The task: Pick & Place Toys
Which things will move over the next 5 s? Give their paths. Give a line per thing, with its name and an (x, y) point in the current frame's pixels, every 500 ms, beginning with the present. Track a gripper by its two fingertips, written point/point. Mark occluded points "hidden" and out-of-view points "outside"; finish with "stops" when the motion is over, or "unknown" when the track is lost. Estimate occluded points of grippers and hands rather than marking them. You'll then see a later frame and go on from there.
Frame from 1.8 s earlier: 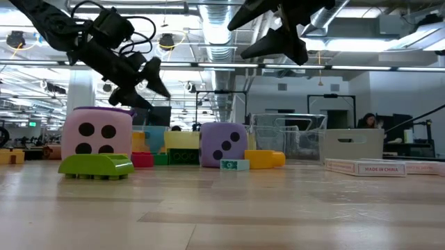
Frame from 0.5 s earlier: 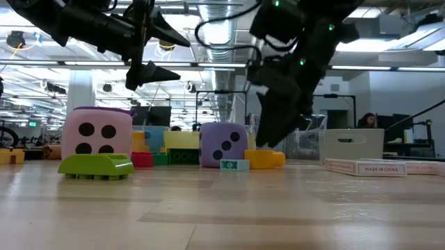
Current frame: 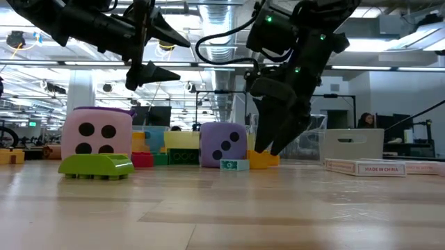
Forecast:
robot's right gripper: (257, 153)/(272, 156) (272, 159)/(281, 159) (271, 155)/(275, 148) (239, 126)/(245, 121) (248, 132)/(251, 129) (253, 150)/(251, 140) (246, 147)/(249, 141) (234, 129)/(254, 131) (254, 134)/(266, 136) (259, 137)/(260, 138) (252, 135)/(252, 135)

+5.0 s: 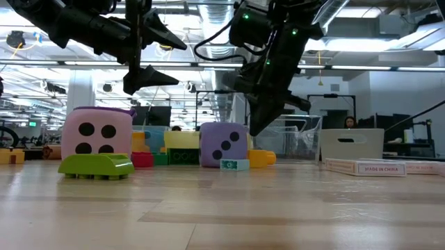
orange toy block: (259, 158) (255, 158) (251, 160) (265, 164) (275, 166) (277, 167) (277, 167) (277, 167) (277, 167) (277, 167) (283, 166)
purple foam die: (223, 145) (222, 145) (214, 145) (209, 144) stops
light blue brick: (235, 165) (235, 165) (233, 165) (225, 167) stops
robot's left gripper: (178, 82)/(186, 49) (178, 82)/(186, 49) (178, 82)/(186, 50) (178, 83)/(186, 51) (177, 84)/(185, 53) (176, 87)/(185, 55) (174, 89)/(184, 57) (171, 94)/(181, 63) stops
robot's right gripper: (252, 135)/(252, 135) (255, 151)/(255, 151) (252, 153)/(252, 153) (277, 162)/(277, 162) (277, 116)/(277, 116) (275, 74)/(283, 81) (269, 110)/(292, 121) (273, 140)/(301, 145) (260, 143)/(291, 148) (256, 147)/(292, 155) (258, 157)/(300, 167)

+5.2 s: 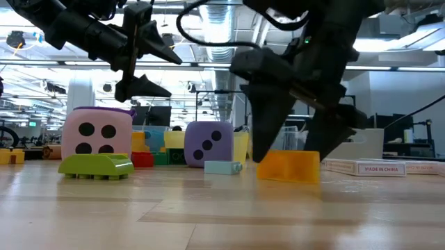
orange toy block: (288, 166) (289, 166) (289, 166) (279, 135) (268, 89) (241, 31) (220, 1) (220, 2) (220, 2) (220, 5) (220, 8)
robot's left gripper: (171, 95)/(181, 64) (170, 96)/(180, 65) (170, 96)/(180, 65) (170, 96)/(180, 66) (185, 62)/(190, 27) (177, 34)/outside (180, 21)/outside (204, 11)/outside (224, 17)/outside (224, 7)/outside (225, 7)/outside
robot's right gripper: (255, 166)/(299, 177) (256, 169)/(299, 179) (267, 173)/(295, 180) (269, 158)/(290, 166) (257, 82)/(273, 93) outside/(240, 4) outside outside outside outside outside

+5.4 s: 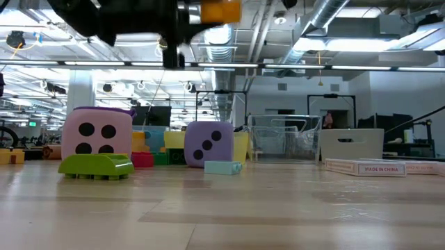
orange toy block: (220, 10) (210, 69) (174, 88) (148, 90) (149, 119) (156, 120) stops
robot's left gripper: (222, 22)/(222, 6) (209, 76)/(213, 63) (179, 89)/(183, 82) (146, 95)/(153, 89) (144, 102)/(155, 94) (166, 77)/(171, 51) outside outside (136, 14)/outside (127, 116)/(35, 90) (138, 146)/(84, 144)

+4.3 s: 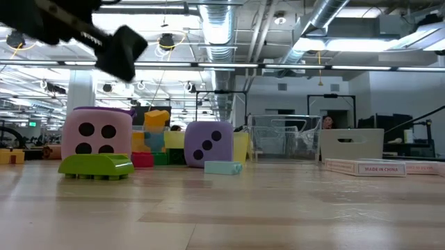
lime green curved block: (96, 167) (96, 167) (96, 167) (96, 167) (96, 167) (96, 167) (96, 167) (96, 167) (62, 169) (50, 170) (50, 170)
pink foam die: (97, 138) (94, 138) (91, 139) (87, 139) (81, 140) (78, 140) (77, 140) (77, 140) (53, 137) (18, 137) (20, 137)
robot's left gripper: (128, 78)/(37, 34) (139, 141)/(74, 137) (126, 154)/(71, 156) (114, 159)/(51, 156) (101, 167)/(35, 170) (98, 169)/(40, 175) (104, 170)/(57, 180) (104, 171)/(54, 181) (91, 178)/(25, 177) (81, 188)/(24, 192) (70, 187)/(6, 192)

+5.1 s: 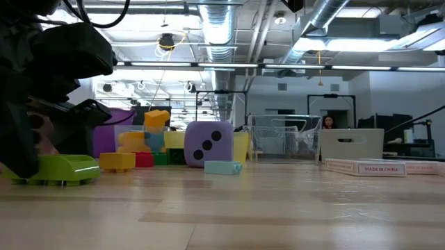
lime green curved block: (51, 170) (62, 167) (163, 69) (174, 50) (193, 85) hidden hidden hidden hidden hidden hidden
pink foam die: (23, 138) (17, 137) (16, 137) (16, 137) (16, 137) (16, 137) (16, 137) (16, 137) (16, 137) (14, 137) (6, 137)
robot's left gripper: (68, 188)/(5, 192) (73, 175)/(52, 175) (168, 75)/(167, 70) (177, 57)/(182, 51) (198, 92)/(203, 88) (204, 96)/(212, 91) (212, 79)/(221, 67) (207, 43)/(203, 26) (151, 87)/(128, 74) (140, 117)/(114, 107) (111, 157)/(85, 151)
robot's right gripper: outside outside outside outside (222, 17)/(230, 30) (225, 31)/(233, 41) (223, 26)/(228, 37) (231, 11)/(231, 25) (231, 7)/(231, 21) (223, 5)/(226, 21) (222, 5)/(227, 22)

